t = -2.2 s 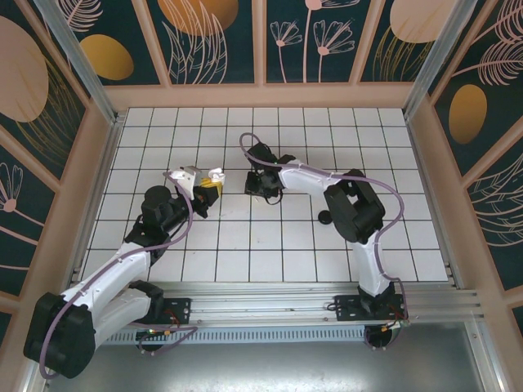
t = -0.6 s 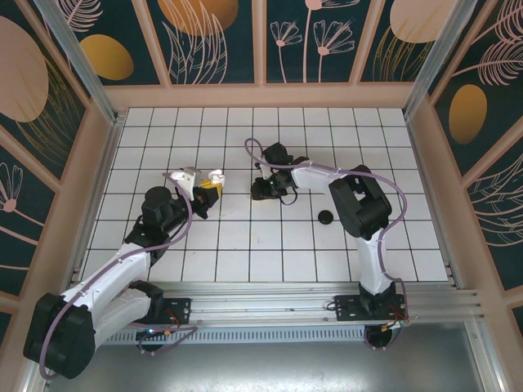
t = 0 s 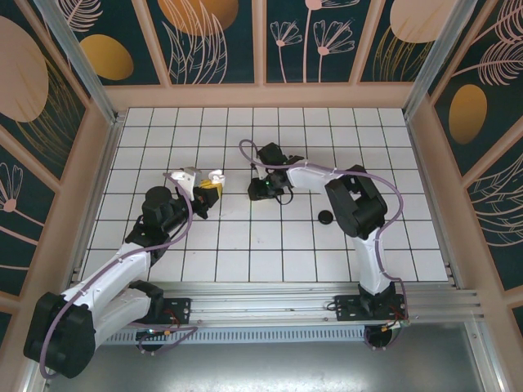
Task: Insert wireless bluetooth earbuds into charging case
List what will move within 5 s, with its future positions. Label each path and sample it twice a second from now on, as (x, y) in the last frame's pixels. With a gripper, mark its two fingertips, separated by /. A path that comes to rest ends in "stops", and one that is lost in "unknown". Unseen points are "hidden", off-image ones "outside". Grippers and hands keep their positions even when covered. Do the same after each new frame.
white charging case: (217, 177) (217, 177) (216, 177) (216, 176) (216, 176) (216, 176) (216, 177) (216, 178) (217, 179) (221, 179) (233, 171)
robot's left gripper: (215, 182)/(217, 183) (215, 182)/(217, 183) (215, 182)/(217, 183) (214, 181)/(217, 182) (214, 181)/(217, 182) (214, 181)/(217, 182) (214, 181)/(217, 182) (214, 182)/(217, 183) (214, 183)/(217, 184) (220, 185)/(222, 186) (236, 182)/(238, 183)
robot's right gripper: (249, 191)/(254, 191) (245, 192)/(250, 192) (246, 196)/(252, 197) (243, 199)/(249, 200) (251, 188)/(257, 191) (249, 192)/(256, 195) (246, 191)/(253, 194) (247, 191)/(251, 193) (250, 189)/(253, 190) (253, 178)/(257, 180) (263, 147)/(267, 149)

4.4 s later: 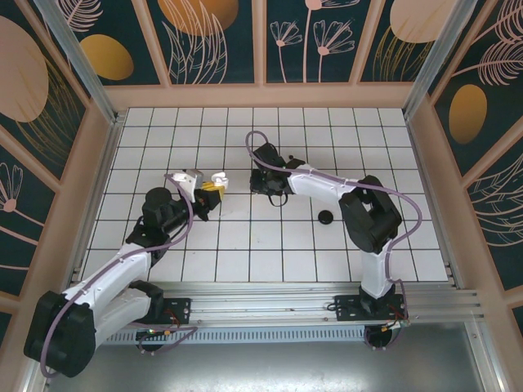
white charging case: (220, 180) (232, 172) (244, 163) (250, 160) (251, 159) (251, 159) (251, 159) (251, 159) (252, 160) (251, 160) (257, 167)
robot's left gripper: (218, 184)/(220, 185) (234, 184)/(236, 186) (243, 166)/(245, 167) (250, 163)/(252, 165) stops
robot's right gripper: (252, 179)/(256, 181) (262, 149)/(265, 151) (266, 142)/(270, 144) (261, 136)/(264, 138) (254, 140)/(257, 142) (253, 140)/(257, 142) (255, 141)/(258, 142) (255, 142)/(259, 143) (255, 143)/(258, 145) (253, 148)/(257, 150) (250, 147)/(260, 151)

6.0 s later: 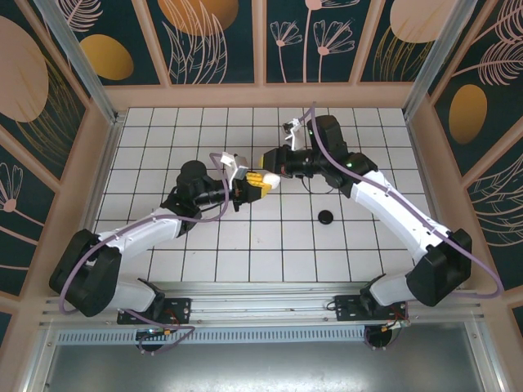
white charging case: (270, 180) (262, 171) hidden hidden hidden hidden hidden hidden hidden hidden hidden
round black charging case: (325, 217) (325, 217) (325, 217) (325, 217) (325, 217) (325, 217) (324, 217) (324, 217) (324, 217) (318, 208) (305, 184)
robot's left gripper: (269, 180)/(269, 183) (262, 171)/(263, 173) (250, 153)/(252, 154) (223, 160)/(225, 160) (200, 159)/(212, 159) (189, 154)/(206, 156) (192, 161)/(210, 161) (201, 170)/(217, 170) (207, 175)/(223, 176) (208, 171)/(224, 173) (243, 172)/(256, 182)
robot's right gripper: (258, 156)/(260, 157) (274, 157)/(277, 159) (307, 152)/(316, 158) (340, 186)/(349, 197) (337, 195)/(347, 206) (323, 206)/(335, 216) (313, 200)/(330, 209) (311, 204)/(332, 205) (311, 211)/(328, 210) (312, 208)/(324, 210) (300, 169)/(309, 176)

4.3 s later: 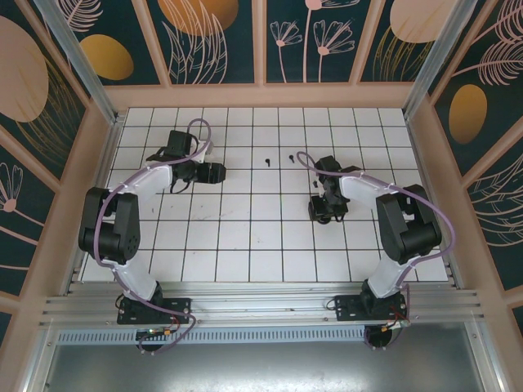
round black charging case: (324, 217) (309, 193) (300, 170) (298, 165) (297, 164) (294, 162) (283, 162) (267, 165) (255, 167) (254, 170) (254, 172)
robot's left gripper: (206, 172)/(223, 173) (218, 168)/(232, 172) (268, 173)/(280, 186) (289, 162)/(297, 173) (296, 160)/(301, 165) (299, 163)/(301, 165) (263, 155)/(265, 158) (257, 167)/(258, 170) (255, 170)/(256, 173) (252, 178)/(253, 182) (252, 177)/(252, 180)
robot's right gripper: (313, 210)/(327, 210) (304, 185)/(314, 191) (296, 151)/(303, 160) (294, 147)/(301, 156) (295, 148)/(301, 156) (297, 146)/(306, 158) (292, 137)/(302, 141) (260, 160)/(271, 159) (256, 149)/(267, 149) (271, 140)/(281, 143) (258, 162)/(267, 162)

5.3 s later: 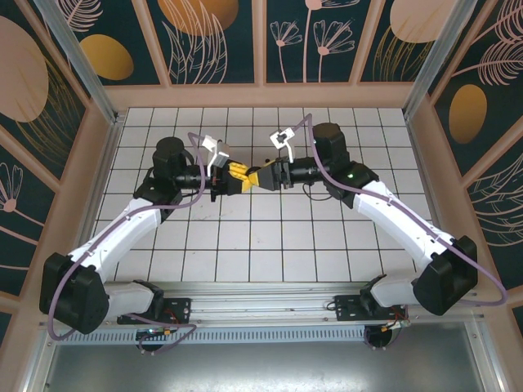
round black charging case: (253, 174) (253, 171) (253, 166) (254, 167) (254, 169) (254, 171) (251, 168) (247, 167) (244, 168) stops
robot's left gripper: (254, 174)/(254, 178) (254, 173)/(254, 178) (253, 164)/(254, 172) (253, 167)/(253, 170) (252, 168)/(252, 170) (251, 173)/(251, 175) (248, 168)/(249, 171) (242, 168)/(243, 170) (238, 169)/(240, 172) stops
robot's right gripper: (250, 171)/(254, 169) (252, 167)/(253, 166) (252, 161)/(254, 159) (252, 161)/(254, 159) (252, 158)/(256, 156) (256, 148)/(261, 148) (274, 136)/(281, 139) (269, 134)/(277, 138) (258, 140)/(267, 143) (259, 153)/(268, 155) (261, 154)/(268, 156)

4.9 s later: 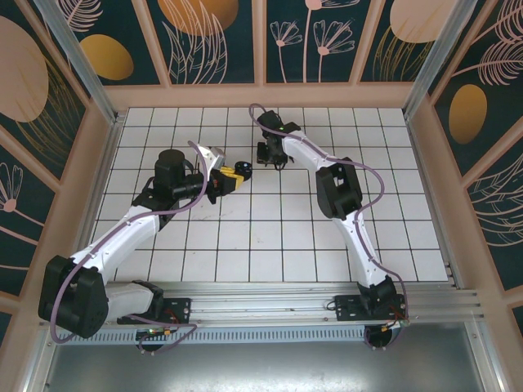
robot's right gripper: (260, 154)/(268, 156) (263, 154)/(266, 154) (271, 150)/(273, 150) (269, 127)/(272, 127) (254, 136)/(256, 135) (240, 148)/(241, 147) (240, 153)/(241, 152) (240, 159)/(241, 157) (235, 157)/(244, 150) (243, 134)/(253, 130) (289, 138)/(296, 141)

